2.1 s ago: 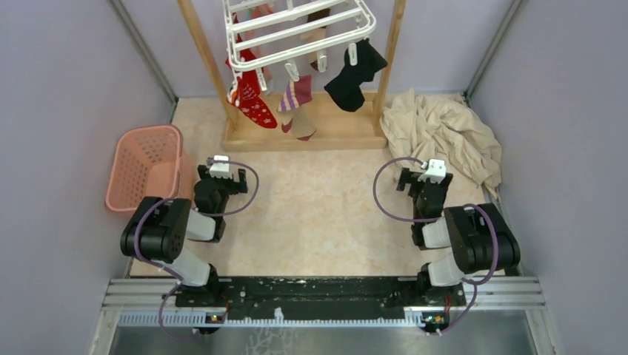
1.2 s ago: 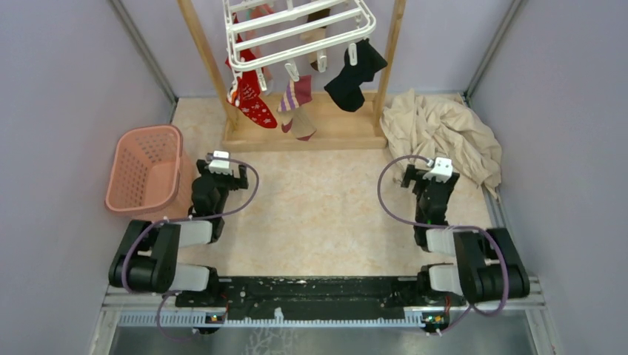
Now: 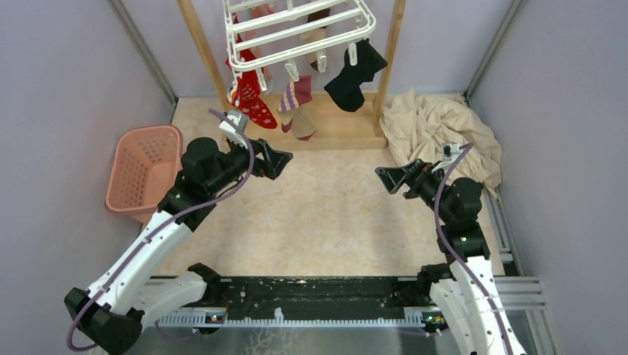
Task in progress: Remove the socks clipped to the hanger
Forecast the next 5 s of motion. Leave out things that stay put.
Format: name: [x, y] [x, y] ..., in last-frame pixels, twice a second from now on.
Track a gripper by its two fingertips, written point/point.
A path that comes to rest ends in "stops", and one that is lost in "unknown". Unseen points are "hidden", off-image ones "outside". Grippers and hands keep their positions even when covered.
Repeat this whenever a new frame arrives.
pink plastic basket: [150, 174] [150, 174] [150, 174] [150, 174] [150, 174] [150, 174] [150, 174] [161, 178] [176, 185] [208, 189] [274, 189]
robot's left gripper: [268, 144]/[291, 153] [267, 159]/[291, 161] [275, 164]/[297, 168] [234, 170]/[262, 163] [188, 174]/[213, 160] [171, 170]/[198, 157] [157, 173]/[184, 158] [175, 175]/[185, 170] [188, 175]/[189, 174] [237, 183]/[239, 183] [297, 203]/[299, 203]
robot's right gripper: [378, 167]/[397, 168] [385, 147]/[408, 152] [384, 153]/[409, 156] [351, 179]/[375, 176] [345, 187]/[369, 183] [341, 192]/[364, 187] [341, 196]/[363, 191] [341, 195]/[363, 190] [342, 196]/[365, 191] [348, 174]/[373, 169] [361, 169]/[389, 164]

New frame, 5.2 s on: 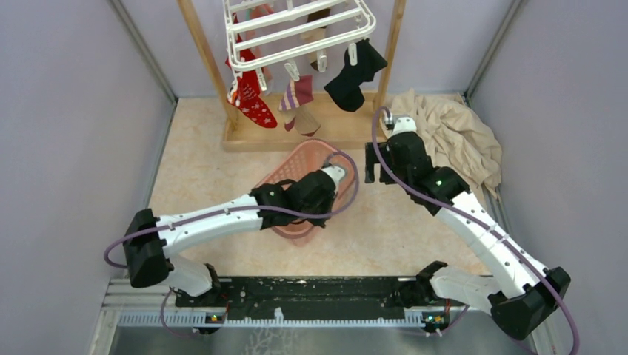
pink plastic basket: [305, 189] [336, 185] [366, 182] stops
robot's left gripper: [329, 215]/[330, 216] [359, 214]/[360, 216] [368, 196]/[376, 215] [350, 156]/[371, 182] [295, 150]/[326, 165] [277, 136]/[309, 145] [287, 104]/[316, 117] [283, 86]/[309, 100] [284, 77]/[308, 90] [288, 70]/[311, 84] [302, 86]/[323, 101]
robot's right gripper: [368, 168]/[397, 165] [399, 158]/[432, 163] [403, 160]/[437, 166] [399, 163]/[433, 169] [372, 162]/[402, 162] [362, 155]/[391, 152] [357, 156]/[384, 153] [358, 155]/[384, 151] [357, 158]/[383, 154] stops

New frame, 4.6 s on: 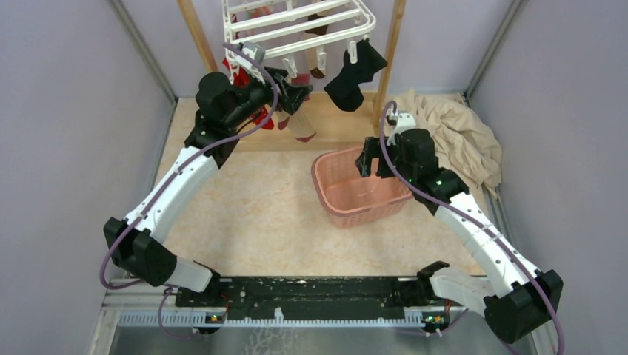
robot's left gripper: [290, 73]/[312, 86] [304, 89]/[325, 104] [297, 65]/[322, 83] [296, 68]/[322, 84] [297, 76]/[322, 92] [301, 85]/[328, 100] [296, 71]/[325, 84] [291, 70]/[322, 81] [287, 104]/[318, 113] [269, 132]/[300, 137] [270, 133]/[301, 142]
robot's right gripper: [357, 161]/[382, 158] [356, 162]/[382, 159] [356, 164]/[381, 161] [356, 164]/[381, 161] [355, 167]/[380, 164] [354, 168]/[378, 164] [353, 168]/[378, 165] [352, 172]/[377, 168] [351, 174]/[375, 171] stops

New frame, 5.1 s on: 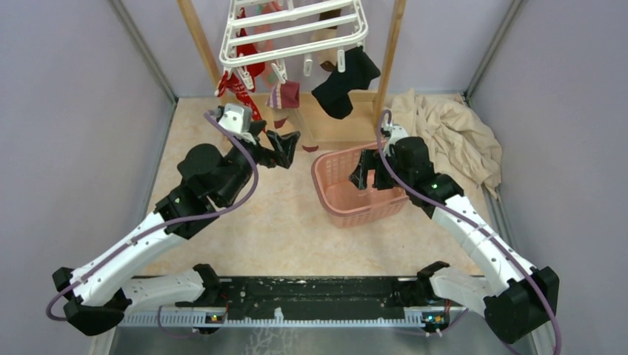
beige sock with purple stripes: [289, 113] [287, 106] [287, 104] [286, 104] stops
white clip hanger: [294, 30] [295, 29] [295, 28] [293, 27] [289, 26] [287, 24] [285, 22] [286, 23] [289, 25] stops
robot's left gripper: [268, 122]/[299, 132] [279, 88]/[313, 98] [265, 72]/[301, 82] [253, 58]/[287, 69] [261, 56]/[293, 70] [257, 54]/[290, 68] [260, 48]/[291, 67] [273, 55]/[298, 74] [263, 56]/[288, 72] [262, 64]/[278, 73] [267, 69]/[276, 74]
robot's right gripper: [350, 177]/[374, 174] [351, 177]/[374, 175] [350, 179]/[374, 176] [350, 179]/[374, 176] [350, 180]/[374, 178] [350, 181]/[373, 178] [346, 185]/[368, 181] [333, 181]/[352, 175] [321, 168]/[337, 163] [283, 142]/[302, 135] [247, 143]/[269, 131]

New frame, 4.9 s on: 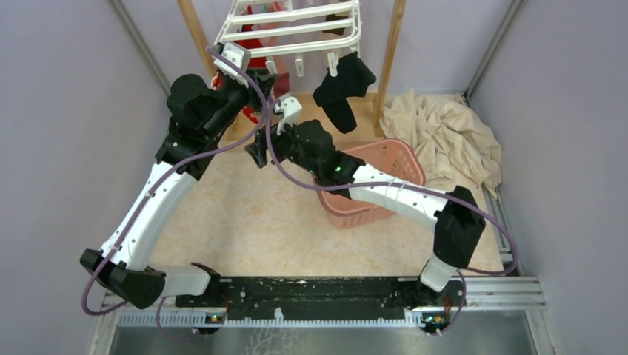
beige sock with purple stripes: [281, 104] [286, 103] [292, 102] [294, 106] [295, 112] [292, 118] [290, 118] [289, 118] [292, 124] [295, 131] [309, 150]
robot's left gripper: [267, 69]/[276, 74] [268, 70]/[277, 75] [270, 71]/[278, 76] [263, 69]/[285, 82] [269, 70]/[294, 88] [275, 66]/[297, 82] [272, 62]/[292, 76] [268, 60]/[283, 72] [270, 61]/[280, 69] stops
robot's right gripper: [247, 145]/[268, 133] [260, 129]/[285, 123] [280, 112]/[296, 110] [290, 120]/[291, 120] [286, 130]/[287, 130] [287, 140]/[288, 139] [287, 140]/[288, 140] [288, 140]/[288, 140] [288, 140]/[289, 140] [288, 141]/[289, 141] [290, 146]/[291, 146]

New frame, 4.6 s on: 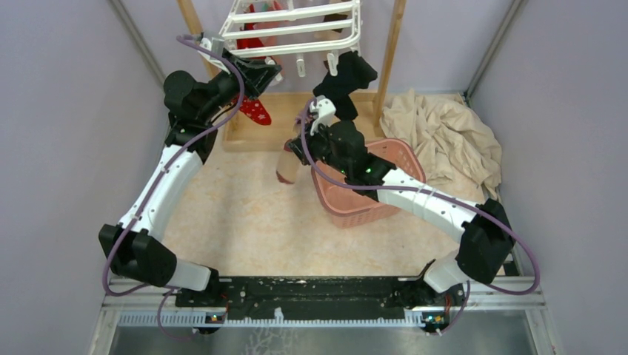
beige sock with purple stripes: [292, 151] [315, 149] [336, 150] [347, 162] [359, 173] [369, 183] stops
robot's left gripper: [274, 62]/[278, 65] [273, 63]/[277, 65] [265, 66]/[269, 68] [259, 69]/[264, 70] [255, 68]/[260, 70] [254, 68]/[259, 70] [253, 67]/[258, 69] [242, 70]/[261, 76] [241, 81]/[260, 86] [248, 86]/[266, 93] [280, 96]/[297, 105]
robot's right gripper: [288, 143]/[289, 142] [297, 148]/[297, 148] [342, 132]/[342, 131] [358, 150]/[358, 150] [355, 171]/[369, 169] [354, 167]/[373, 164] [348, 158]/[370, 153] [339, 156]/[358, 150] [333, 147]/[349, 141] [325, 122]/[343, 116] [332, 115]/[352, 108]

